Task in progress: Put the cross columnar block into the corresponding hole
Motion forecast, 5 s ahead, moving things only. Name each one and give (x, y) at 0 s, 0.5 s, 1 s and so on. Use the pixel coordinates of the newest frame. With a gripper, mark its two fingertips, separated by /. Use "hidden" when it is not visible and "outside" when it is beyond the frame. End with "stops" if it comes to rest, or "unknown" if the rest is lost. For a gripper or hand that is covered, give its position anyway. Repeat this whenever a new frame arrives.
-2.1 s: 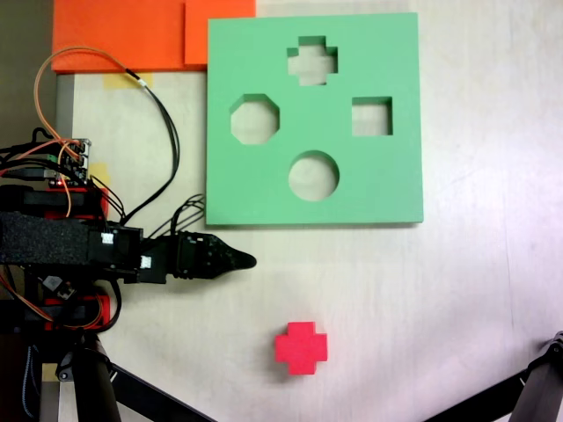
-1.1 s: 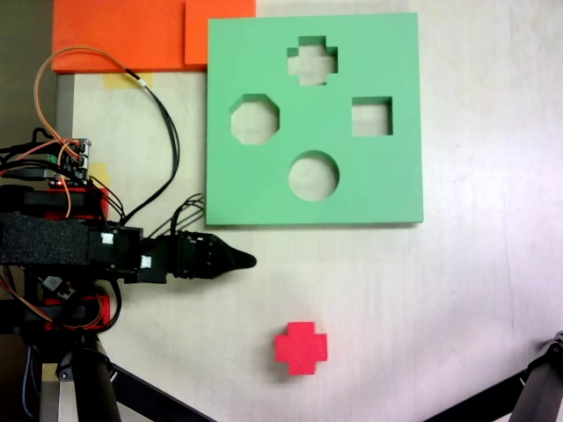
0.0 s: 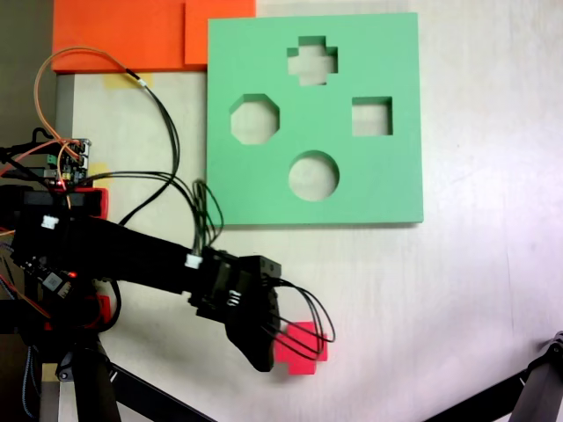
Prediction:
red cross-shaped block: (302, 347) (302, 347) (302, 347) (307, 343) (303, 331) (289, 318) (276, 304) (281, 214) (280, 128) (299, 76) (304, 58)
gripper: (302, 340)/(239, 278) (323, 358)/(257, 287) (326, 361)/(263, 292) (318, 345)/(276, 300) (315, 342)/(274, 298) (312, 338)/(269, 293) (289, 306)/(244, 264) (295, 214)/(238, 190) (303, 131)/(244, 122) (323, 72)/(265, 70) (331, 49)/(274, 49)

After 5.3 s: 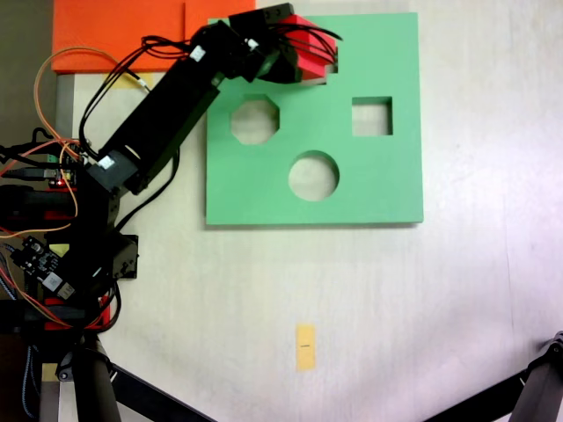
gripper: (329, 48)/(272, 49) (329, 52)/(273, 53) (330, 58)/(274, 59) (342, 52)/(287, 53) (361, 53)/(287, 54) (352, 42)/(256, 46) (283, 108)/(205, 113) (291, 237)/(247, 230) (264, 242)/(232, 244) (252, 245)/(217, 247) (252, 255)/(217, 253)

